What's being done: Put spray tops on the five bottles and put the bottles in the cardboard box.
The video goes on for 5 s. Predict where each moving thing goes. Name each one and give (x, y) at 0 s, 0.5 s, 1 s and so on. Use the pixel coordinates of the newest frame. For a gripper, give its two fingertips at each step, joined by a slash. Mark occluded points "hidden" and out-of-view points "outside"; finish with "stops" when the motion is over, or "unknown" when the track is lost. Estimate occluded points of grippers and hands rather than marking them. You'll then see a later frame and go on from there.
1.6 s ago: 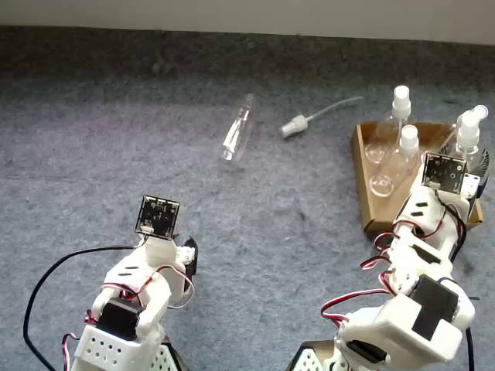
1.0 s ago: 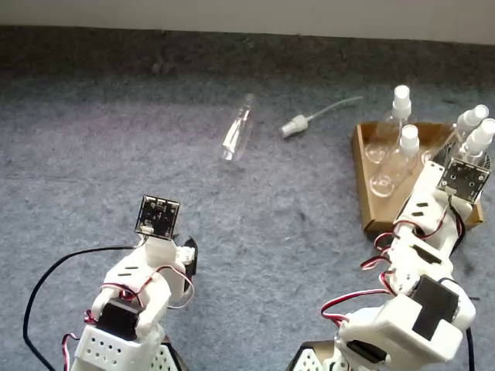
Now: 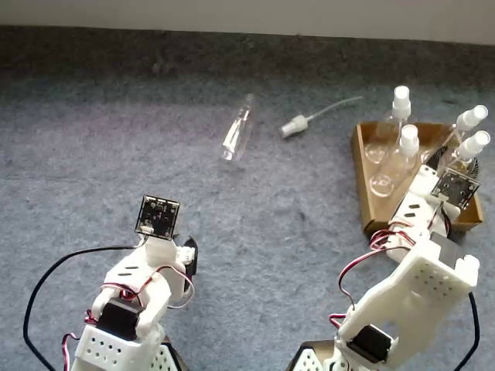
clear bottle with white spray top: (456, 167) (458, 166) (459, 165) (459, 166) (457, 174) (455, 175) (457, 178) (458, 181) (460, 185) (458, 183) (456, 182)
right gripper: (447, 146)/(476, 158) (449, 144)/(478, 156) (450, 141)/(480, 155) (453, 141)/(486, 155) (449, 147)/(488, 165) (445, 151)/(486, 168) (449, 153)/(489, 171) (452, 155)/(492, 174) (455, 158)/(493, 177) (453, 160)/(493, 174) (452, 162)/(491, 171)

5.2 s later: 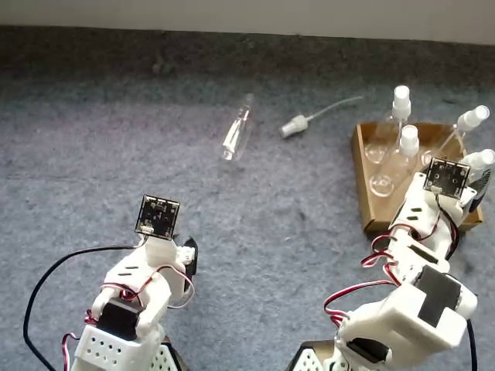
left gripper: (177, 234)/(191, 237) (177, 234)/(191, 237) (177, 234)/(191, 237) (177, 234)/(191, 237) (177, 234)/(191, 237) (177, 234)/(191, 237) (175, 234)/(188, 236) (168, 231)/(181, 233) (159, 226)/(172, 227) stops
right gripper: (451, 162)/(490, 169) (449, 165)/(486, 173) (459, 159)/(493, 168) (462, 159)/(493, 174) (461, 151)/(493, 169) (436, 148)/(475, 162) (395, 142)/(439, 152) (340, 131)/(383, 140) (277, 121)/(316, 129) (240, 118)/(274, 126) (224, 123)/(256, 131)

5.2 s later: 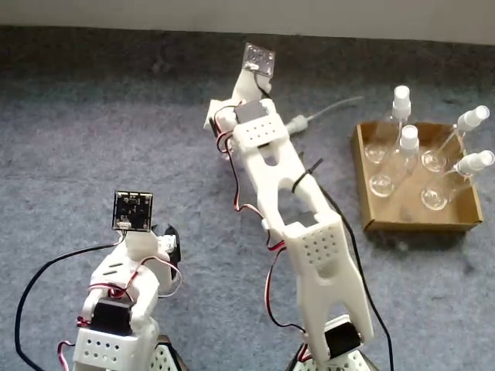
clear bottle without top: (237, 130) (238, 135) (244, 123) (253, 96) (277, 63) (307, 41) (321, 77) (316, 163) (306, 210) (306, 236) (310, 245)
right gripper: (220, 126)/(253, 134) (226, 134)/(251, 138) (233, 123)/(255, 123) (241, 97)/(266, 94) (260, 70)/(293, 67) (284, 55)/(326, 54) (297, 89)/(340, 89) (300, 167)/(330, 164) (292, 218)/(319, 212) (293, 244)/(318, 237) (298, 253)/(322, 243)

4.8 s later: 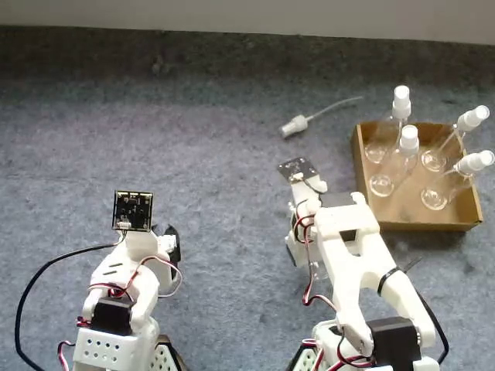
clear bottle without top: (309, 244) (312, 246) (311, 246) (302, 248) (300, 257) (302, 256) (302, 256) (305, 257) (312, 257) (320, 256) (332, 251)
right gripper: (297, 252)/(321, 243) (300, 254)/(324, 243) (296, 244)/(321, 234) (286, 244)/(312, 233) (284, 252)/(308, 242) (286, 247)/(311, 239) (287, 244)/(312, 237) (291, 247)/(316, 240) (298, 248)/(323, 243) (307, 248)/(332, 244) (319, 243)/(345, 241)

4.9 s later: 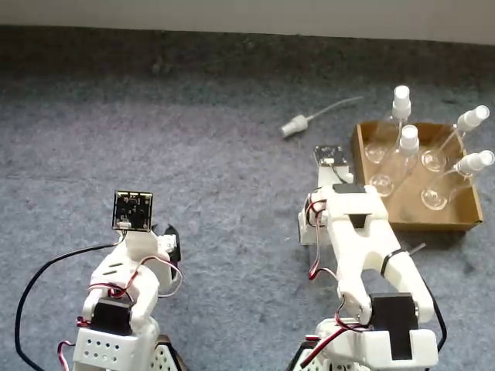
clear bottle without top: (327, 256) (353, 233) (369, 220) hidden hidden hidden (400, 236) (395, 235) (390, 235) stops
white spray top with tube: (305, 121) (305, 121) (305, 121) (305, 121) (305, 121) (305, 121) (305, 121) (305, 121) (305, 121) (303, 123) (297, 128)
left gripper: (157, 225)/(170, 226) (157, 222)/(170, 223) (156, 219)/(168, 221) (158, 212)/(169, 218) (181, 193)/(191, 201) (205, 173)/(213, 183) (228, 156)/(236, 168) (249, 142)/(259, 156) (271, 129)/(282, 144) (282, 124)/(294, 138) (278, 129)/(288, 142)
right gripper: (314, 247)/(339, 245) (338, 225)/(369, 227) (361, 217)/(395, 224) (379, 228)/(412, 239) (382, 222)/(416, 234) (386, 217)/(420, 229) (385, 214)/(420, 226) (380, 215)/(416, 226) (374, 216)/(411, 226) stops

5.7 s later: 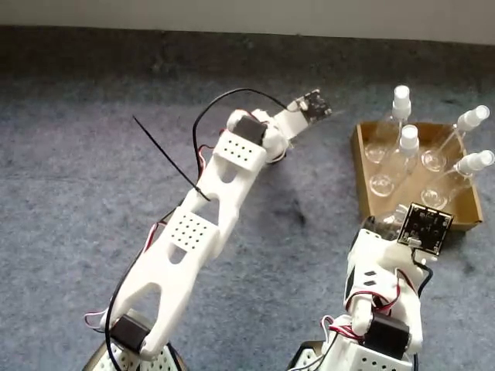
clear bottle without top: (387, 234) (387, 234) (387, 234) (387, 234) (387, 234) (368, 228) (344, 213) (325, 193) (320, 191) (319, 193) (317, 195)
white spray top with tube: (289, 135) (275, 124) (259, 98) (250, 91) (237, 135) (216, 195) (202, 220) (193, 220) stops
left gripper: (273, 137)/(280, 147) (259, 126)/(266, 137) (242, 102)/(250, 112) (232, 94)/(240, 106) (219, 133)/(224, 146) (199, 191)/(201, 203) (185, 214)/(186, 226) (177, 212)/(176, 224) (175, 202)/(177, 218) (176, 192)/(181, 211) (177, 181)/(186, 204)
right gripper: (371, 216)/(408, 226) (371, 216)/(408, 226) (371, 216)/(408, 226) (371, 216)/(408, 226) (371, 216)/(408, 226) (348, 212)/(388, 217) (322, 195)/(363, 196) (302, 172)/(343, 169) (298, 170)/(338, 166) (297, 174)/(335, 168) (296, 178)/(333, 170)

